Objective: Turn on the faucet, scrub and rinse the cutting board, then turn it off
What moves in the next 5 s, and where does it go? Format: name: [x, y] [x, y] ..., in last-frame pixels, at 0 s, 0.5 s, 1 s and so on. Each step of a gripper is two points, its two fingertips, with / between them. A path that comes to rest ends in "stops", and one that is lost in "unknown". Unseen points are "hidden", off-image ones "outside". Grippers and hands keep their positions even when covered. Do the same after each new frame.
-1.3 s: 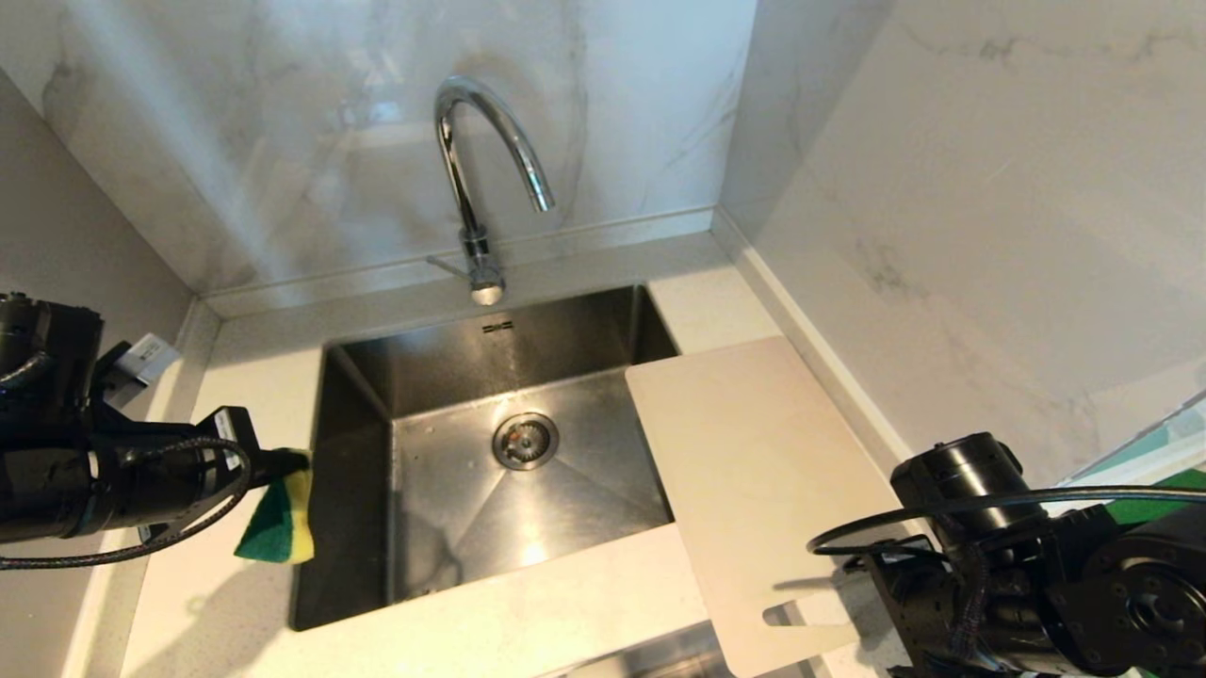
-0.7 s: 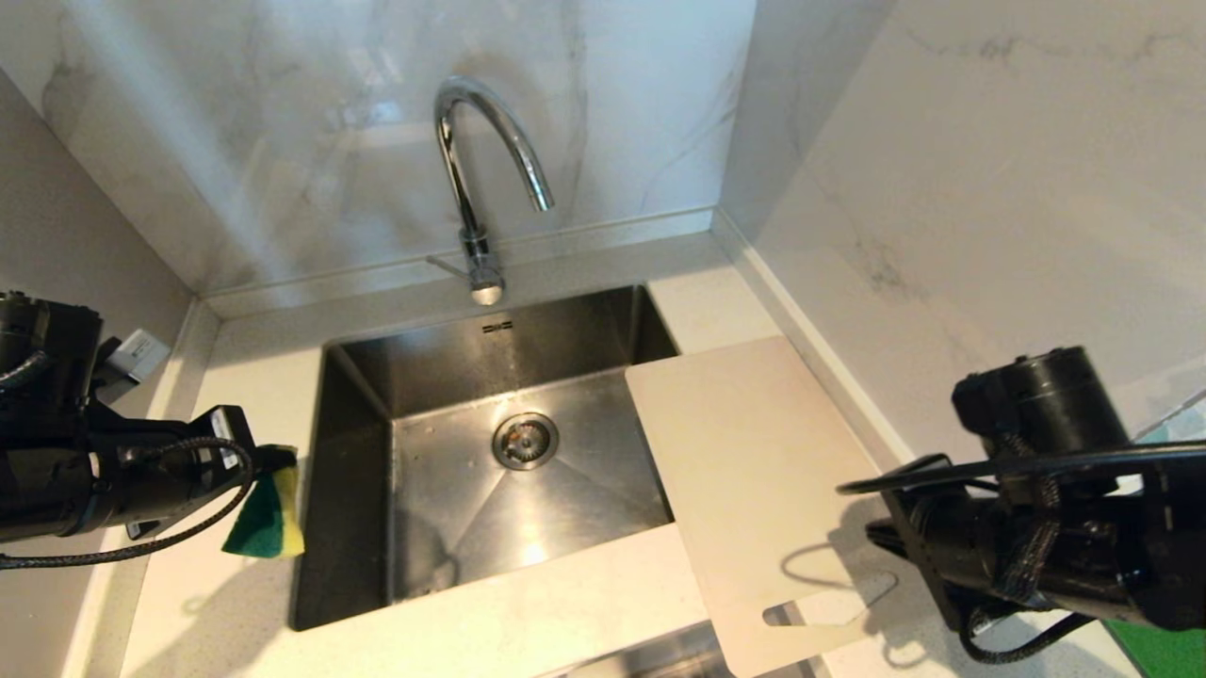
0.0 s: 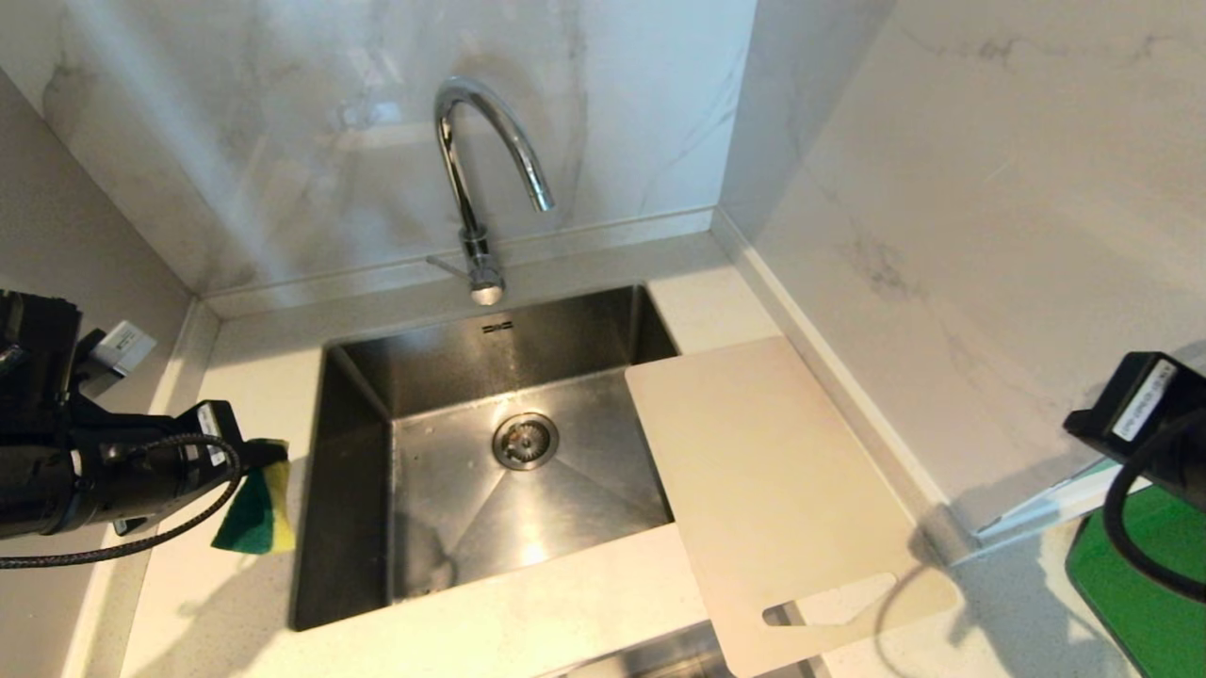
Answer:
green and yellow sponge: [256, 497] [252, 501] [251, 508] [257, 513] [261, 518] [262, 521] [266, 523] [278, 525] [274, 545] [247, 585] [204, 638]
robot's left gripper: [267, 464]/[270, 463] [262, 466]/[264, 465] [261, 475]/[264, 473] [268, 479]/[271, 477] [274, 484]/[277, 483] [273, 487]/[276, 486] [278, 485]/[281, 483] [292, 487]/[294, 486] [298, 499]/[301, 498] [262, 545]/[265, 544] [221, 610]/[224, 609]
robot's right gripper: [1093, 439]/[1096, 440] outside outside outside [1137, 621]/[1138, 621] outside outside outside outside stops

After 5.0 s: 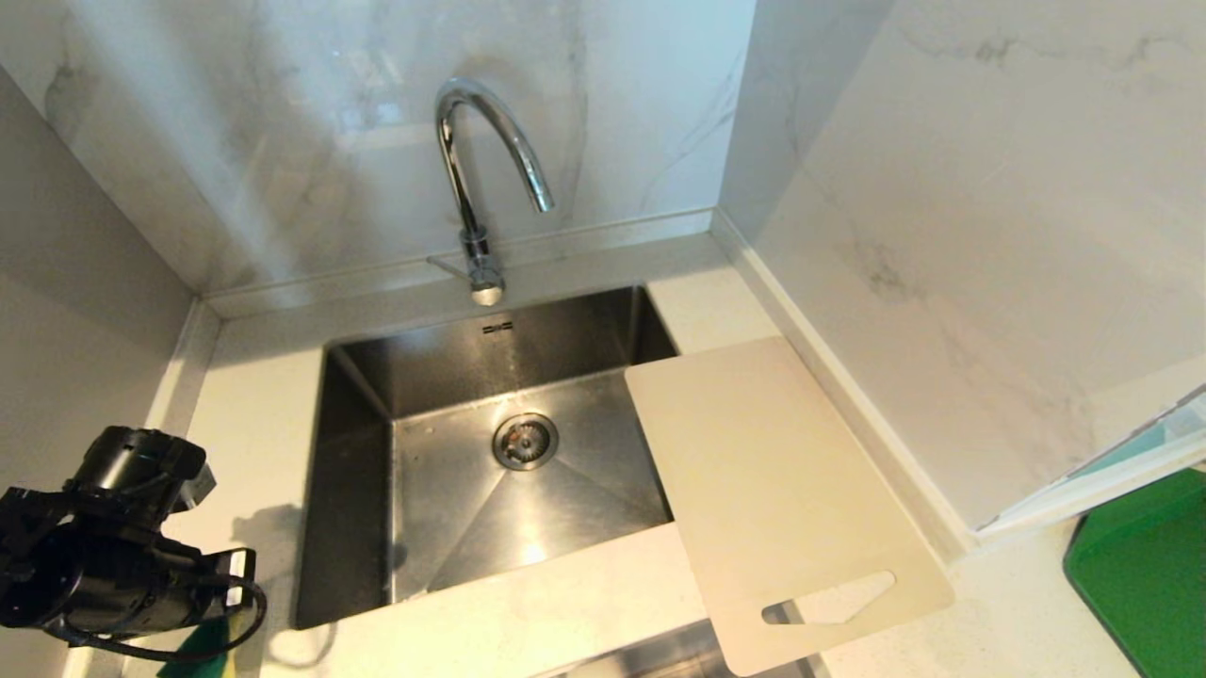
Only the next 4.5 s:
green and yellow sponge: [204, 638] [183, 630] [215, 606] stops
robot's left gripper: [221, 610]/[224, 609] [187, 600]/[193, 598] [138, 602]/[217, 581] [87, 577]/[144, 563] outside outside outside outside outside outside

